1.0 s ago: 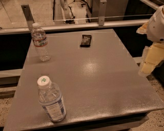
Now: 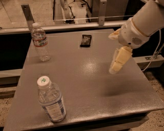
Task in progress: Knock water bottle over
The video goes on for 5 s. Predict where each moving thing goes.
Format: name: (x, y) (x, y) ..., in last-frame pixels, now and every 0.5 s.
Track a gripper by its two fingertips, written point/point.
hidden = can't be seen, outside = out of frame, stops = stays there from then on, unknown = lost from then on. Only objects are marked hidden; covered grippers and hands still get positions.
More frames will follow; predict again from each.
clear water bottle with red-edged label: (41, 43) (41, 43) (41, 43) (41, 43) (41, 43) (41, 43) (41, 43) (41, 42) (43, 40) (51, 37) (66, 37)
robot gripper with yellow fingers: (112, 72)/(109, 37) (94, 70)/(92, 37) (87, 68)/(87, 36) (75, 65)/(77, 34) (61, 60)/(66, 30) (50, 57)/(58, 30) (42, 55)/(51, 30) (37, 51)/(46, 33) (37, 46)/(42, 37) (47, 43)/(51, 34) (63, 44)/(64, 35)

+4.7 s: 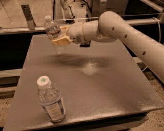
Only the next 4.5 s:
clear water bottle with red-edged label: (55, 36) (71, 37) (83, 45) (88, 53) (87, 58) (85, 62) (85, 62) (87, 62) (87, 60) (87, 60)
robot gripper with yellow fingers: (52, 42)/(55, 33) (69, 44)/(69, 35) (82, 52)/(80, 42) (89, 60)/(85, 50) (88, 65)/(84, 54) (86, 69)/(81, 57) (88, 73)/(77, 53) (94, 74)/(79, 45) (103, 70)/(92, 38) (110, 67)/(100, 32)

